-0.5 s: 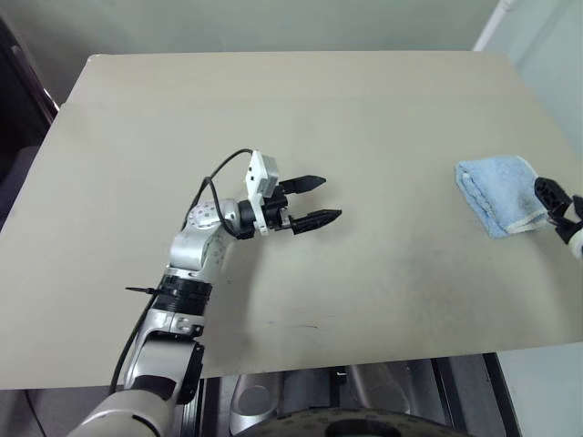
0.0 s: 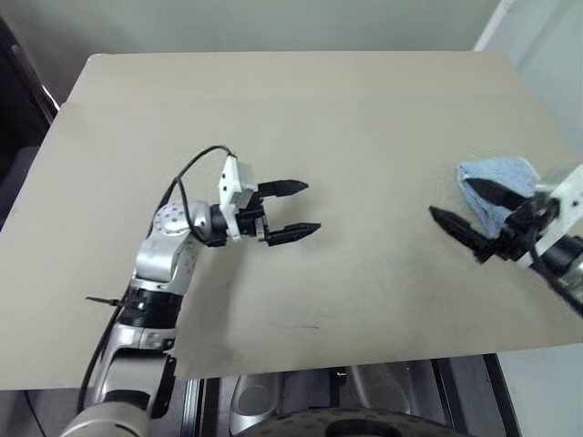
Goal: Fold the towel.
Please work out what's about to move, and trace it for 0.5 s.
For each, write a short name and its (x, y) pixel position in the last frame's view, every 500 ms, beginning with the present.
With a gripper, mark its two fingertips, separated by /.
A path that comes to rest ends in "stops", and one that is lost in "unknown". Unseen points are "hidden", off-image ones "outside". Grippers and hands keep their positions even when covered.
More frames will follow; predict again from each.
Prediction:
left gripper: (309, 186)/(321, 225) (269, 215)/(279, 256)
right gripper: (465, 179)/(429, 208) (412, 200)/(391, 237)

